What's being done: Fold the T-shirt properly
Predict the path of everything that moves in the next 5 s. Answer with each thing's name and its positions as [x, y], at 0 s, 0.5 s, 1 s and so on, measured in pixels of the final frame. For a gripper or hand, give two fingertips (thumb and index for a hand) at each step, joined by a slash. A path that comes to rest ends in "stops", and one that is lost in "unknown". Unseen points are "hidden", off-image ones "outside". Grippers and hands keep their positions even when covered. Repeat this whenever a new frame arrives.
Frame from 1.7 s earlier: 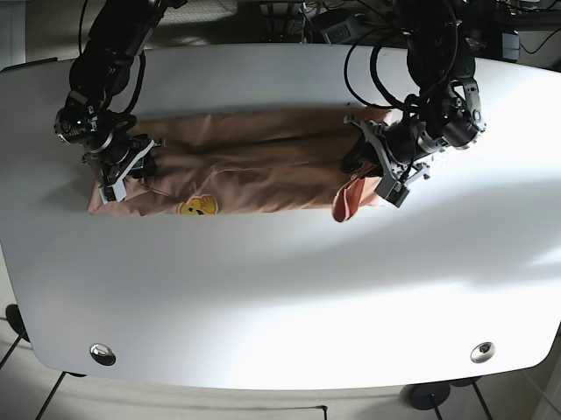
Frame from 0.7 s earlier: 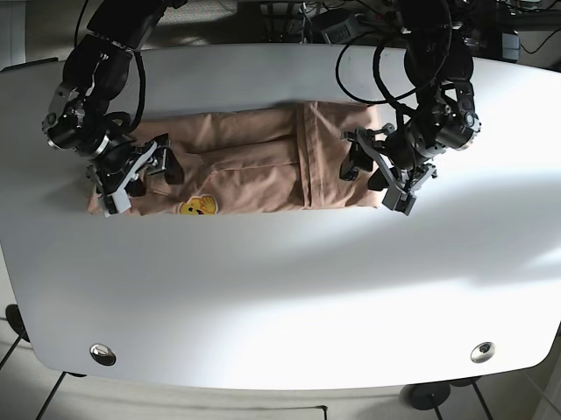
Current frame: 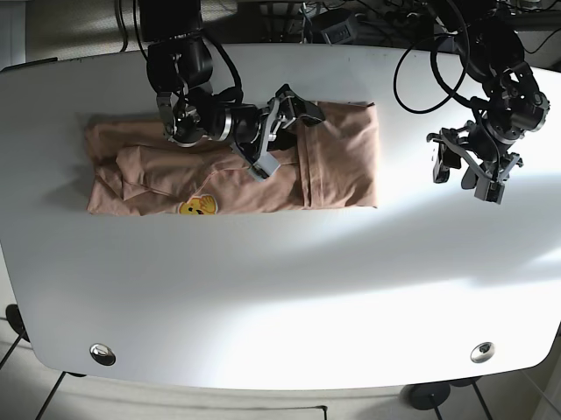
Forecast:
pink T-shirt: [238, 162] [241, 161] [243, 161] [239, 161] [230, 162] [224, 162] stops
robot's left gripper: [464, 191]/[440, 185] [460, 187]/[436, 180] [459, 183]/[435, 176] [460, 184]/[436, 177] [459, 184]/[435, 177] [435, 186]/[411, 176] [311, 174]/[298, 162] [326, 142]/[318, 133] [319, 156]/[310, 145] [318, 156]/[310, 146] [352, 177]/[342, 169]
robot's right gripper: [319, 125]/[293, 144] [333, 136]/[307, 152] [339, 141]/[320, 152] [327, 160]/[325, 161] [264, 157]/[262, 157] [256, 147]/[221, 167] [232, 170]/[215, 176] [183, 191]/[177, 192] [96, 179]/[68, 167] [114, 187]/[91, 172] [128, 177]/[121, 173]

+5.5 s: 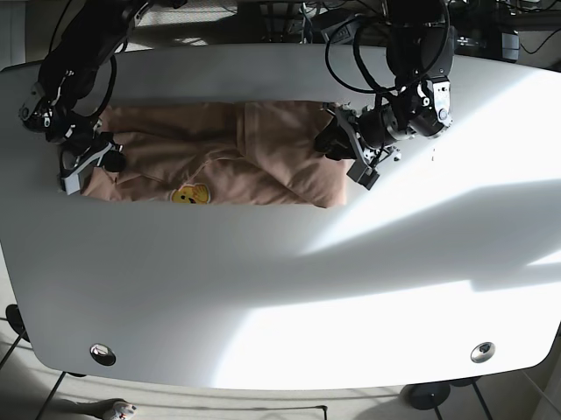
pink T-shirt: [219, 154] [249, 159] [282, 159] [282, 159] [288, 157] [289, 157] [289, 157] [289, 157] [292, 153] [295, 149] [295, 148]
robot's left gripper: [331, 161]/[321, 155] [324, 169]/[315, 165] [322, 169]/[313, 165] [322, 169]/[313, 165] [364, 173]/[354, 168] [460, 168]/[449, 165] [449, 163]/[438, 160] [450, 163]/[439, 160] [450, 159]/[439, 156] [418, 160]/[407, 155] [453, 147]/[442, 144]
robot's right gripper: [118, 169]/[115, 168] [182, 187]/[178, 189] [294, 173]/[291, 177] [314, 179]/[310, 182] [314, 163]/[273, 195] [326, 136]/[306, 158] [312, 113]/[297, 134] [334, 137]/[333, 138] [388, 123]/[384, 131] [369, 173]/[343, 204] [378, 165]/[357, 192]

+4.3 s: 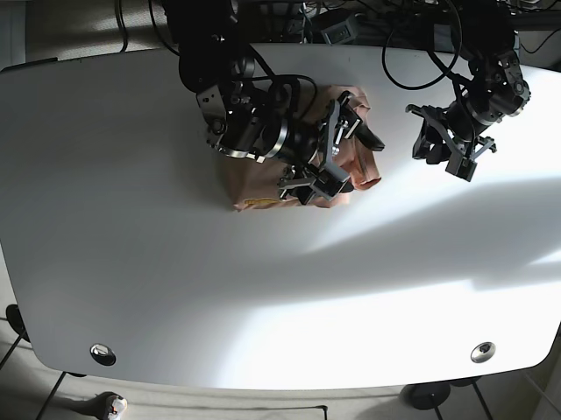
pink T-shirt: [295, 150] [295, 149] [295, 147] [296, 146] [300, 151] [301, 154] [303, 153] [306, 154] [309, 163] [313, 177] [320, 183]
robot's left gripper: [434, 163]/[423, 159] [445, 150]/[434, 146] [452, 147]/[441, 143] [452, 146]/[441, 143] [452, 147]/[441, 143] [395, 146]/[384, 140] [334, 153]/[325, 146] [351, 154]/[341, 146] [349, 115]/[339, 109] [380, 214]/[371, 210] [382, 252]/[360, 244]
robot's right gripper: [383, 144]/[357, 180] [378, 169]/[356, 197] [375, 165]/[354, 194] [364, 167]/[362, 170] [360, 198]/[358, 201] [382, 215]/[348, 245] [263, 201]/[258, 204] [253, 206]/[248, 209] [254, 219]/[248, 221] [246, 162]/[241, 166] [252, 143]/[246, 146]

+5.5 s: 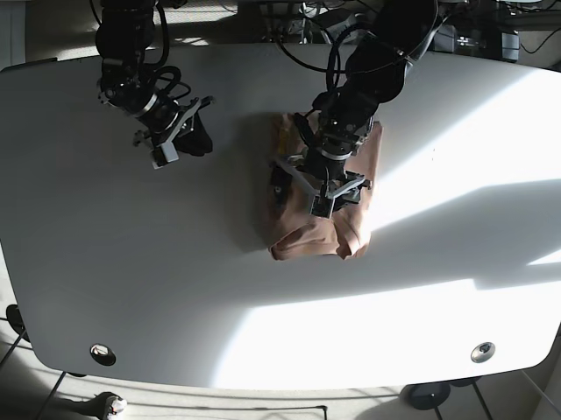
pink T-shirt: [323, 186] [428, 184] [543, 149] stops
gray lettered T-shirt: hidden hidden hidden hidden hidden hidden hidden hidden hidden [251, 225] [262, 210]
human hand: outside outside outside outside outside outside outside outside outside [308, 353]/[263, 325] [546, 239]/[529, 213]
robot's left gripper: [328, 221]/[289, 212] [437, 182]/[404, 176] outside/[540, 150] [501, 195]/[472, 180] [401, 174]/[363, 166] [382, 36]/[349, 31] outside outside outside outside outside
robot's right gripper: [205, 153]/[199, 155] [205, 162]/[199, 165] [205, 161]/[199, 163] [202, 178]/[195, 181] [143, 137]/[137, 138] [158, 57]/[152, 58] outside outside [189, 7]/[184, 8] [182, 0]/[177, 1] outside

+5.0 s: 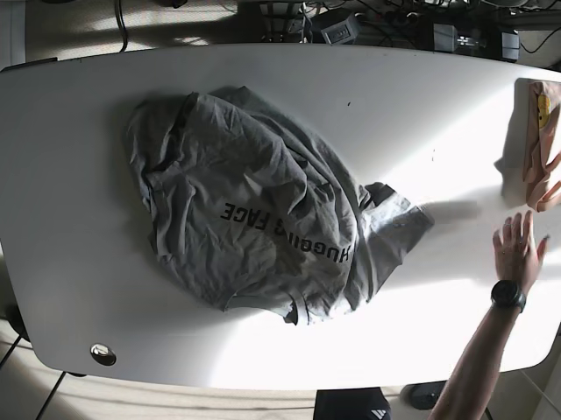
pink T-shirt: [545, 146] [540, 179] [517, 304] hidden hidden hidden hidden hidden hidden hidden hidden
gray lettered T-shirt: [262, 210] [262, 210] [262, 210] [262, 210] [262, 210] [262, 210] [266, 209] [285, 200] [309, 184] [316, 181] [303, 196]
human hand: [546, 239]/[529, 213] [542, 206]/[526, 186] [508, 348]/[496, 337] outside outside outside outside outside outside outside outside
robot's left gripper: outside [408, 31]/[371, 26] [356, 105]/[316, 92] [309, 96]/[274, 73] [312, 111]/[278, 85] [324, 136]/[289, 113] [337, 148]/[309, 132] [363, 119]/[360, 118] [394, 119]/[391, 118] [402, 128]/[400, 127] [436, 164]/[434, 164]
robot's right gripper: outside outside [137, 38]/[131, 38] [133, 82]/[127, 82] [135, 89]/[129, 89] [126, 100]/[120, 100] [104, 159]/[98, 158] [174, 229]/[136, 239] [222, 230]/[189, 237] [235, 229]/[233, 230] [164, 256]/[162, 256]

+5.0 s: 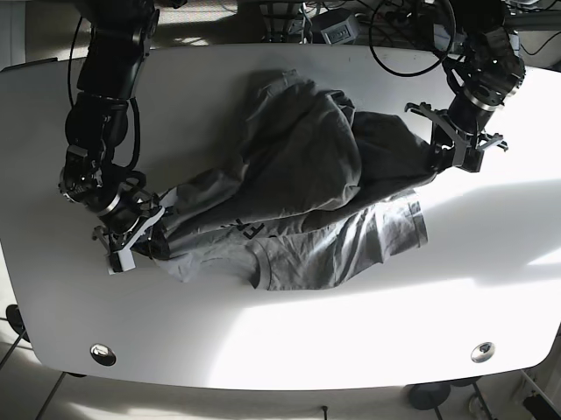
gray lettered T-shirt: [303, 196] [326, 267] [320, 352] [322, 232] [322, 200] [322, 191] [321, 190] [318, 189] [317, 186] [326, 179] [326, 179]
robot's left gripper: [436, 164]/[434, 164] [478, 297]/[476, 296] [507, 350]/[505, 349] [438, 158]/[436, 157] [458, 135]/[451, 131] [521, 178]/[499, 175] [502, 220]/[471, 230] [462, 223]/[439, 227] [468, 229]/[467, 229] [480, 212]/[479, 212] [480, 209]/[478, 209]
robot's right gripper: [164, 256]/[162, 256] [154, 358]/[153, 359] [119, 408]/[117, 409] [145, 165]/[143, 165] [146, 139]/[144, 139] [154, 139]/[125, 142] [154, 140]/[125, 144] [153, 141]/[124, 144] [140, 180]/[108, 185] [266, 212]/[240, 229] [258, 218]/[233, 229]

